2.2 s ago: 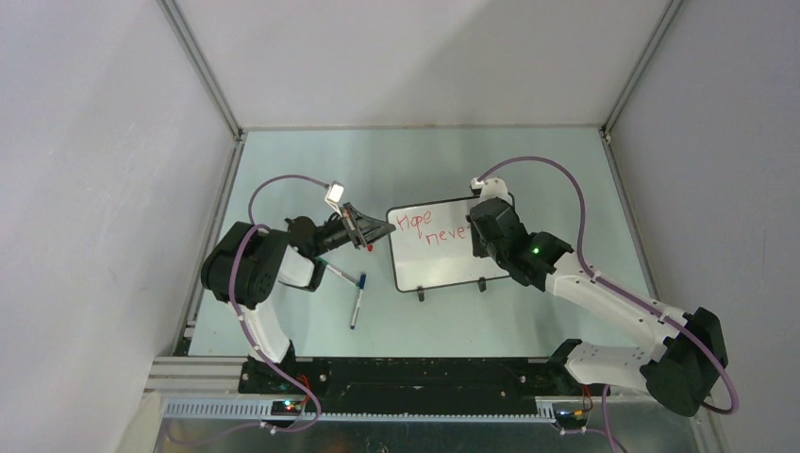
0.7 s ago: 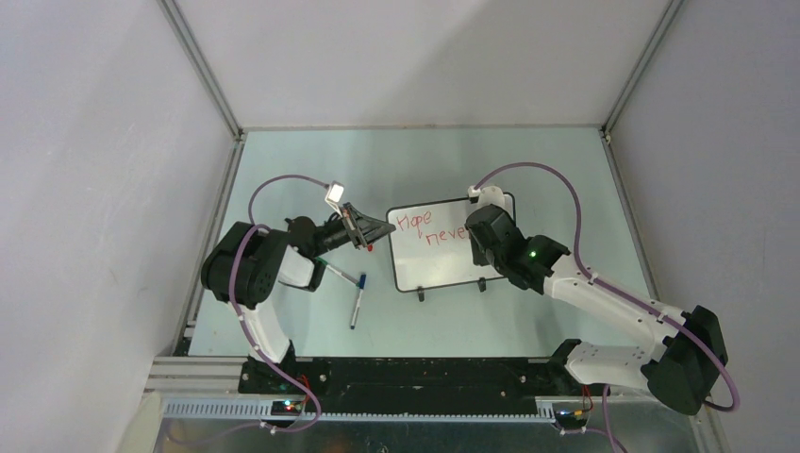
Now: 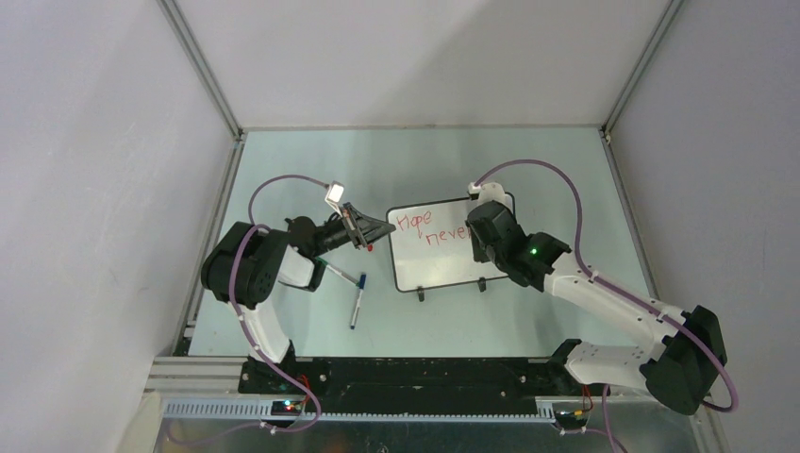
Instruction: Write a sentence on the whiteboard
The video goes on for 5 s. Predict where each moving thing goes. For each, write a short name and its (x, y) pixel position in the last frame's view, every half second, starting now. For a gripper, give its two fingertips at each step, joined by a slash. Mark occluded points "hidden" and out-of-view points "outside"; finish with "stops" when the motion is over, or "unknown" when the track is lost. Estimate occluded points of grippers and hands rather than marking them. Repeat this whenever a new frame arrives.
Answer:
red marker: (475, 237) (475, 233) (477, 231) (480, 231) (485, 236) (483, 243) (481, 245) (479, 247) (476, 252) (474, 256) (460, 262)
robot's left gripper: (395, 227)/(395, 227) (395, 227)/(395, 227) (395, 227)/(395, 227) (395, 227)/(395, 227) (395, 227)/(395, 227) (395, 227)/(395, 227) (395, 228)/(395, 228) (396, 236)/(397, 236) (399, 252)/(401, 253) stops
robot's right gripper: (478, 241)/(480, 240) (477, 237)/(479, 237) (478, 236)/(480, 235) (481, 234)/(483, 233) (484, 229)/(486, 228) (479, 243)/(481, 242) (478, 244)/(480, 244) (477, 244)/(478, 244) (473, 250)/(475, 249) (472, 254)/(474, 253) (457, 260)/(459, 259)

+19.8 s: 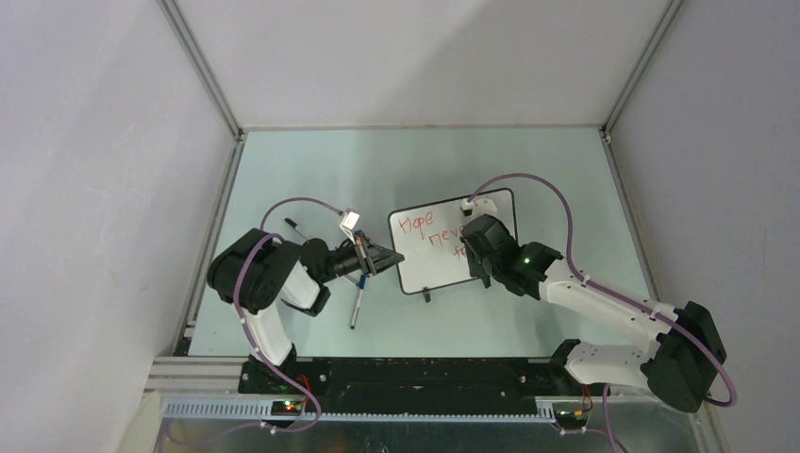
red marker: (471, 252) (475, 249) (475, 247) (474, 246) (474, 244) (476, 247) (478, 249) (484, 249) stops

